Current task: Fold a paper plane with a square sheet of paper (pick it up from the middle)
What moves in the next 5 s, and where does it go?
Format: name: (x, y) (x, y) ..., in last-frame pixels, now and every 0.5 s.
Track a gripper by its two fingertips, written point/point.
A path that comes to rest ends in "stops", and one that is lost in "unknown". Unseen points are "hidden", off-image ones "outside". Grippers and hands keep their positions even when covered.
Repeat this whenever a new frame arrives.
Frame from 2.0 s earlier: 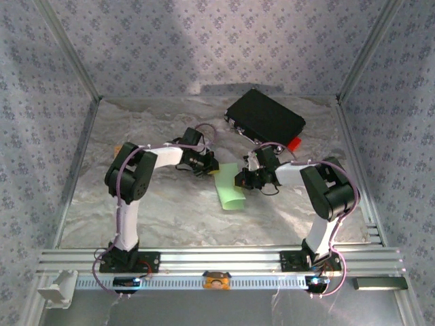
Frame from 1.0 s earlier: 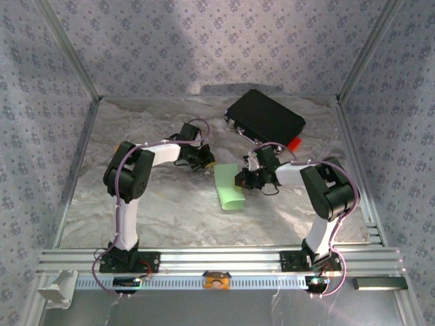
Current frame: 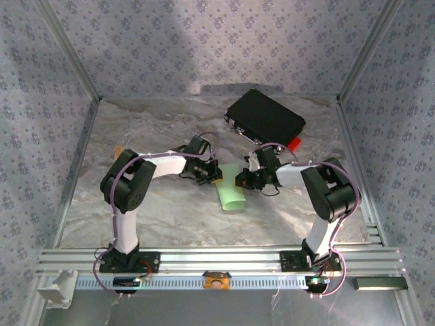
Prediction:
robot's left gripper: (222, 180)/(222, 180) (217, 180)/(218, 179) (223, 185)/(223, 185) (220, 189)/(221, 189) (225, 190)/(226, 189) (220, 193)/(221, 193) (226, 193)/(226, 193) (224, 198)/(224, 198) stops

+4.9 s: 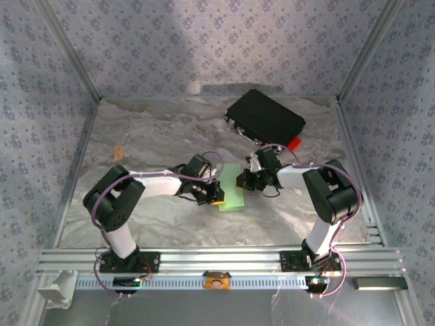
robot's left gripper: (224, 202)/(224, 201) (224, 206)/(224, 206) (222, 209)/(223, 209) (220, 214)/(220, 214) (215, 180)/(216, 180) (223, 169)/(224, 168) (221, 171)/(223, 170) (221, 171)/(222, 170) (222, 166)/(224, 165) (219, 172)/(221, 171) (219, 172)/(221, 171)
robot's right gripper: (236, 185)/(237, 185) (236, 185)/(237, 185) (236, 185)/(237, 185) (236, 185)/(236, 185) (239, 182)/(241, 182) (244, 196)/(250, 198) (240, 199)/(249, 203) (239, 202)/(247, 206) stops

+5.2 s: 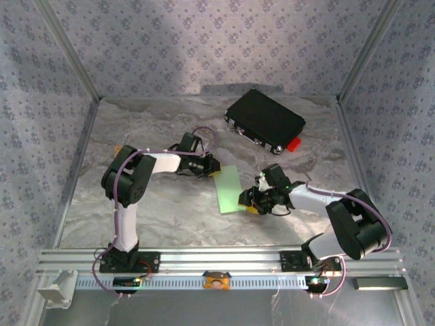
robot's left gripper: (219, 172)/(221, 171) (219, 172)/(221, 171) (219, 172)/(221, 171) (219, 172)/(221, 171) (219, 172)/(221, 171) (219, 172)/(221, 171) (219, 172)/(221, 171) (219, 172)/(221, 171) (220, 173)/(227, 170) (218, 168)/(227, 167) (225, 184)/(235, 188)
robot's right gripper: (238, 204)/(246, 209) (241, 205)/(249, 210) (238, 204)/(246, 209) (241, 202)/(248, 208) (239, 203)/(247, 208) (237, 200)/(244, 205) (233, 192)/(240, 197) (233, 190)/(238, 194) (236, 190)/(236, 190) (240, 185)/(241, 186) (240, 184)/(241, 184)

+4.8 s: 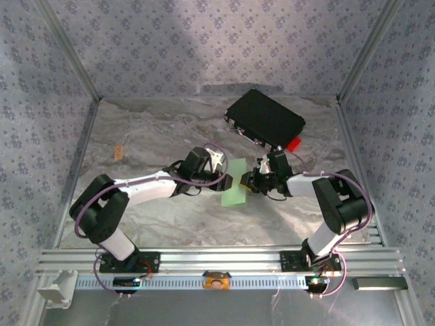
robot's left gripper: (223, 179)/(232, 182) (235, 190)/(246, 202) (235, 193)/(245, 208) (237, 192)/(244, 201) (241, 197)/(241, 197) (241, 189)/(241, 189) (249, 189)/(249, 189) (246, 189)/(246, 189) (241, 189)/(241, 189) (234, 191)/(234, 191) (233, 192)/(233, 192)
robot's right gripper: (239, 182)/(241, 184) (240, 184)/(241, 185) (240, 183)/(241, 184) (240, 183)/(241, 184) (240, 182)/(242, 183) (259, 173)/(264, 179) (261, 185)/(263, 187) (251, 194)/(251, 194) stops

